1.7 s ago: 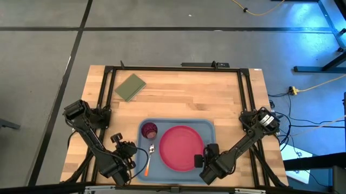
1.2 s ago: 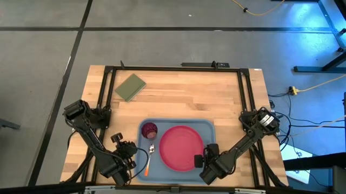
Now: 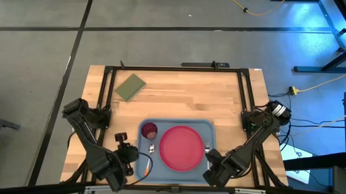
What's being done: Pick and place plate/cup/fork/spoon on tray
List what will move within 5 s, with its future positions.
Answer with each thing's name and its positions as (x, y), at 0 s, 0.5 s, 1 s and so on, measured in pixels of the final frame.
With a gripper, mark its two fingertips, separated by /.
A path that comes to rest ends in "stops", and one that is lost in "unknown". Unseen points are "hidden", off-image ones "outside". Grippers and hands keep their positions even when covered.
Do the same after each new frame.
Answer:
robot's left gripper: (135, 146)/(136, 149) (138, 155)/(138, 158) (140, 157)/(141, 160) (142, 154)/(143, 157) (145, 150)/(146, 153) (146, 150)/(146, 153) (146, 150)/(146, 153) (146, 150)/(146, 153) (146, 150)/(147, 153) (148, 150)/(148, 153) (145, 154)/(146, 157)
robot's right gripper: (214, 171)/(215, 170) (204, 171)/(205, 169) (211, 172)/(211, 170) (226, 157)/(224, 155) (233, 153)/(231, 152) (232, 145)/(230, 144) (236, 137)/(235, 135) (231, 142)/(229, 140) (226, 136)/(225, 134) (219, 120)/(218, 118) (218, 118)/(218, 117)

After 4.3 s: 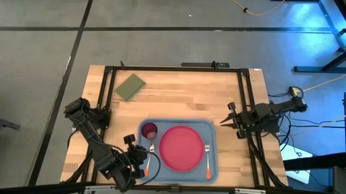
robot's left gripper: (147, 150)/(148, 153) (148, 151)/(148, 154) (145, 155)/(146, 158) (150, 156)/(151, 159) (153, 158)/(154, 161) (149, 166)/(150, 168) (149, 166)/(150, 167) (148, 166)/(148, 166) (147, 167)/(147, 167) (150, 170)/(150, 170) (152, 169)/(152, 169)
robot's right gripper: (221, 126)/(220, 124) (218, 118)/(218, 116) stops

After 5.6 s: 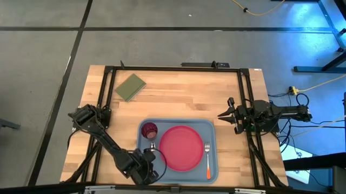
robot's left gripper: (154, 166)/(154, 166) (152, 169)/(152, 169) (145, 185)/(145, 185) (139, 183)/(139, 183) (130, 172)/(130, 172) (124, 160)/(124, 160) (129, 149)/(129, 149) (133, 143)/(133, 143) (132, 140)/(132, 140) (130, 133)/(130, 133) (134, 123)/(134, 123)

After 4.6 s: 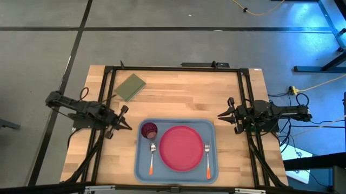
robot's left gripper: (131, 130)/(131, 130) (135, 122)/(135, 122) (137, 114)/(137, 114) stops

